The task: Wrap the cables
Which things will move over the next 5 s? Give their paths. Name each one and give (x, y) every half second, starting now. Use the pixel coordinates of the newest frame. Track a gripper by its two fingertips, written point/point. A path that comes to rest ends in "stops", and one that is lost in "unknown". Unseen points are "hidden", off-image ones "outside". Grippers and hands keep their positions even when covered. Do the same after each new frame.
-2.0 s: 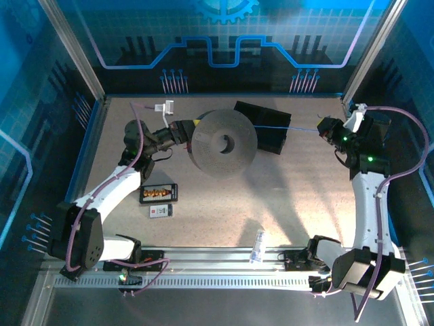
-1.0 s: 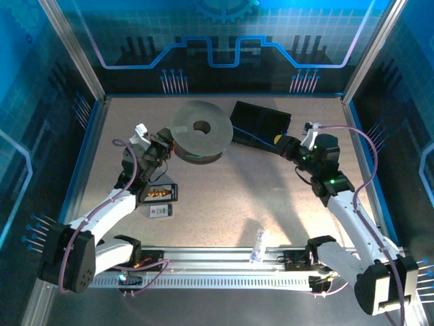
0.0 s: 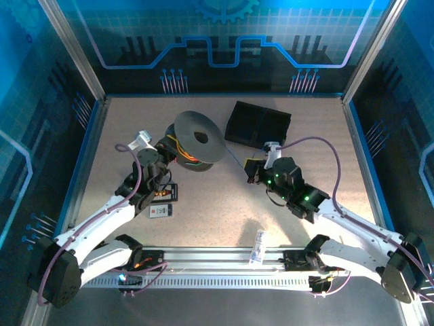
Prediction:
gray cable spool: (195, 141) (196, 141) (198, 142) (205, 145) (213, 148) (219, 149) (222, 152) (223, 155) (223, 155) (224, 156) (223, 162)
blue wire: (235, 158) (227, 163) (223, 166) (219, 167) (218, 166) (221, 164) (221, 165) (221, 168) (223, 169) (224, 169) (231, 185)
robot's left gripper: (169, 137)/(170, 136) (168, 138)/(169, 138) (174, 133)/(175, 132) (179, 133)/(180, 132) (197, 136)/(198, 136) (207, 132)/(208, 132) (211, 135)/(213, 135) (216, 138)/(218, 138) (218, 141)/(219, 141) (218, 137)/(219, 137) (216, 145)/(217, 145)
robot's right gripper: (246, 160)/(247, 160) (224, 168)/(225, 168) (223, 166)/(223, 166) (217, 169)/(218, 168) (212, 156)/(212, 156) (218, 155)/(218, 155) (212, 163)/(215, 160) (211, 166)/(218, 162) (221, 163)/(221, 162) (222, 158)/(223, 158) (225, 158)/(236, 151)

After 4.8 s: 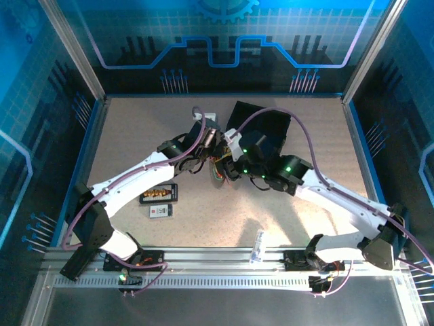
gray cable spool: (223, 158) (224, 168) (214, 167) (198, 162) (194, 162) (195, 163) (196, 163) (198, 162) (201, 163) (203, 163) (202, 155)
blue wire: (224, 171) (241, 206) (245, 195) (236, 188) (235, 187) (236, 187) (236, 187) (232, 185) (224, 182) (216, 179) (219, 186)
robot's left gripper: (216, 140)/(218, 140) (216, 145)/(217, 146) (209, 146)/(210, 146) (178, 138)/(179, 137) (178, 143)/(179, 143) (179, 144)/(180, 144) (179, 143)/(180, 143) (182, 144)/(183, 144) (182, 145)/(183, 145) (183, 148)/(184, 148) (178, 139)/(179, 138)
robot's right gripper: (218, 162)/(224, 158) (232, 155)/(248, 146) (248, 160)/(268, 154) (270, 175)/(288, 176) (262, 177)/(270, 175) (261, 174)/(264, 173) (261, 175)/(264, 173) (259, 176)/(259, 176) (220, 194)/(220, 193) (208, 178)/(209, 178) (224, 194)/(225, 194)

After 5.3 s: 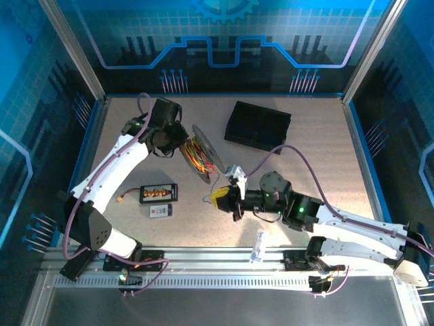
gray cable spool: (202, 154) (218, 162) (220, 165) (222, 168) (219, 175) (221, 170) (221, 172) (220, 179) (216, 168) (215, 164) (213, 163)
blue wire: (211, 191) (217, 169) (221, 158) (224, 146) (227, 152) (228, 149) (227, 149) (226, 156) (220, 146) (217, 142) (214, 140)
robot's left gripper: (180, 140)/(181, 139) (200, 143)/(202, 143) (213, 143)/(214, 143) (216, 146)/(217, 146) (216, 153)/(217, 153) (213, 149)/(214, 150) (211, 150)/(212, 151) (212, 156)/(213, 157) (206, 139)/(206, 140) (204, 136)/(205, 136) (202, 135)/(202, 135)
robot's right gripper: (212, 198)/(212, 197) (221, 149)/(221, 148) (225, 133)/(225, 133) (235, 132)/(235, 132) (240, 146)/(240, 146) (244, 145)/(244, 145) (245, 149)/(246, 149) (244, 159)/(244, 159) (239, 157)/(240, 157) (237, 157)/(237, 157) (232, 157)/(232, 157)

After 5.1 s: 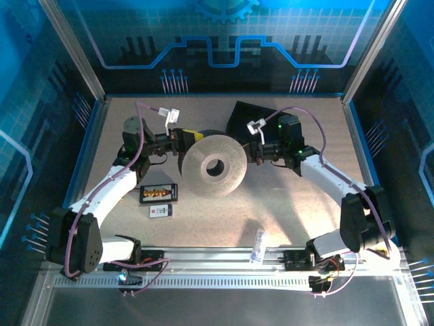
gray cable spool: (212, 162) (213, 161) (211, 149) (205, 162) (207, 173) (197, 168) (201, 167) (207, 166) (215, 163) (219, 166) (220, 168)
blue wire: (214, 139) (212, 137) (202, 126) (191, 139) (196, 149) (191, 156) (198, 161) (206, 164) (214, 163) (219, 168) (220, 170)
robot's left gripper: (202, 134)/(202, 134) (203, 133)/(203, 134) (194, 122)/(194, 123) (180, 136)/(180, 136) (187, 150)/(188, 150) (183, 146)/(184, 146) (195, 149)/(196, 150) (203, 135)/(204, 136) (229, 142)/(230, 143) (234, 151)/(242, 161) (231, 149)/(252, 166)
robot's right gripper: (232, 156)/(232, 156) (239, 155)/(240, 154) (260, 145)/(261, 145) (264, 175)/(268, 162) (252, 187)/(261, 173) (246, 173)/(263, 168) (269, 169)/(289, 172) (260, 172)/(276, 174) (259, 174)/(276, 175) (264, 176)/(284, 179) (268, 161)/(291, 165)

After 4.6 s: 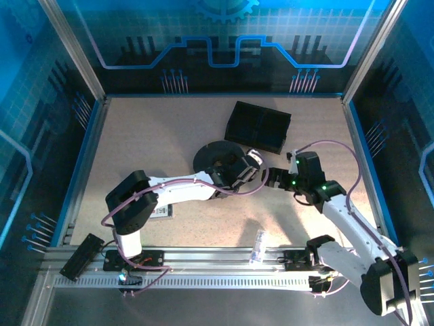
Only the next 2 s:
robot's left gripper: (233, 154)/(244, 167) (224, 147)/(247, 161) (154, 160)/(178, 162) (137, 160)/(160, 157) (139, 153)/(162, 152)
robot's right gripper: (265, 175)/(286, 178) (270, 154)/(292, 158) (273, 157)/(295, 156) (280, 156)/(303, 153) (279, 154)/(302, 151)

